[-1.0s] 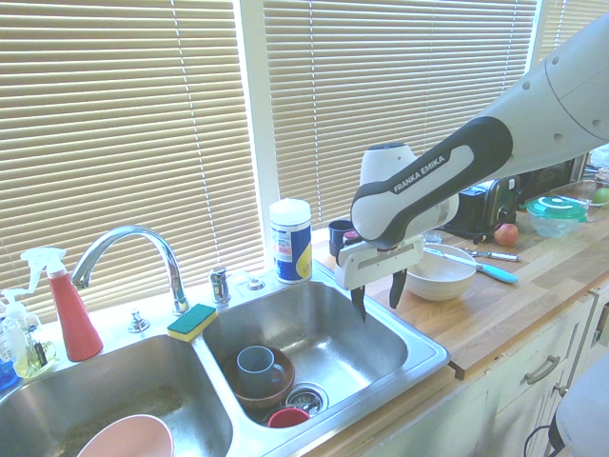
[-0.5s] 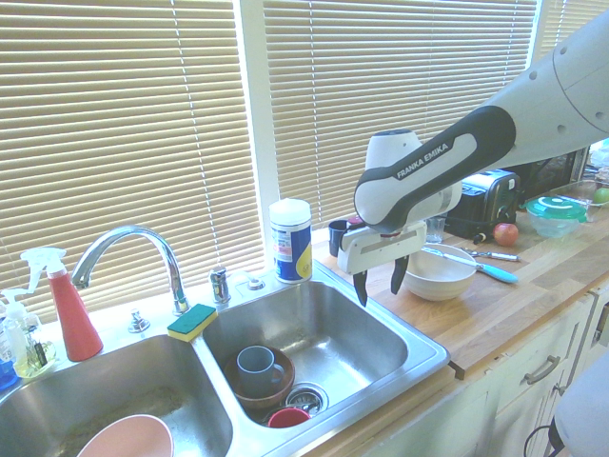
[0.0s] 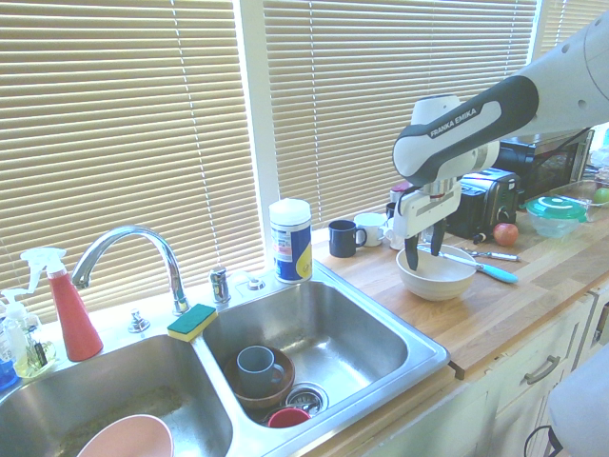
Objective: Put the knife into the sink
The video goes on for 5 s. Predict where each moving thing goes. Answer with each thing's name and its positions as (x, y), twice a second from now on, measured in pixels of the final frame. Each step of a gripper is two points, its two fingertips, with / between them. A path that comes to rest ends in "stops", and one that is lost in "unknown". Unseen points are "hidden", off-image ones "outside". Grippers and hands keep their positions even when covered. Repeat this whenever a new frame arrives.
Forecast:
silver table knife: (443, 255) (443, 255) (443, 255) (443, 255) (443, 255) (442, 256) (437, 249) (422, 238) (341, 260) (309, 325) (313, 358)
robot gripper: (413, 270)/(434, 256) (440, 271)/(459, 258) (453, 271)/(472, 259) (447, 269)/(465, 258) (448, 269)/(460, 260) (451, 269)/(458, 263) (445, 262)/(451, 257) (427, 250)/(433, 246) (347, 276)/(355, 273) (311, 338)/(320, 334) (316, 370)/(324, 366)

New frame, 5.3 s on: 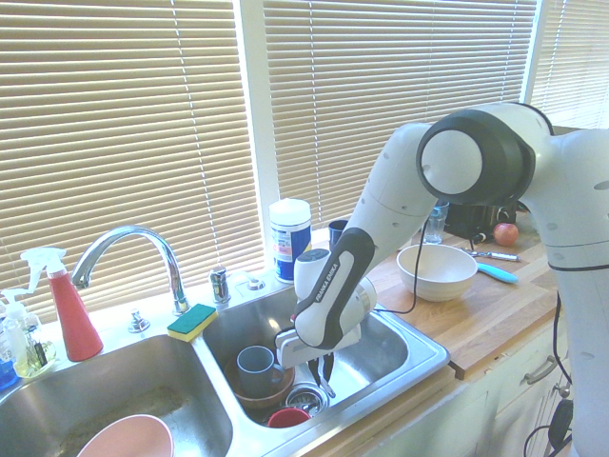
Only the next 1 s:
silver table knife: (316, 376) (314, 388) (313, 388)
robot gripper: (319, 387)/(325, 383) (315, 396)/(322, 392) (311, 398)/(323, 394)

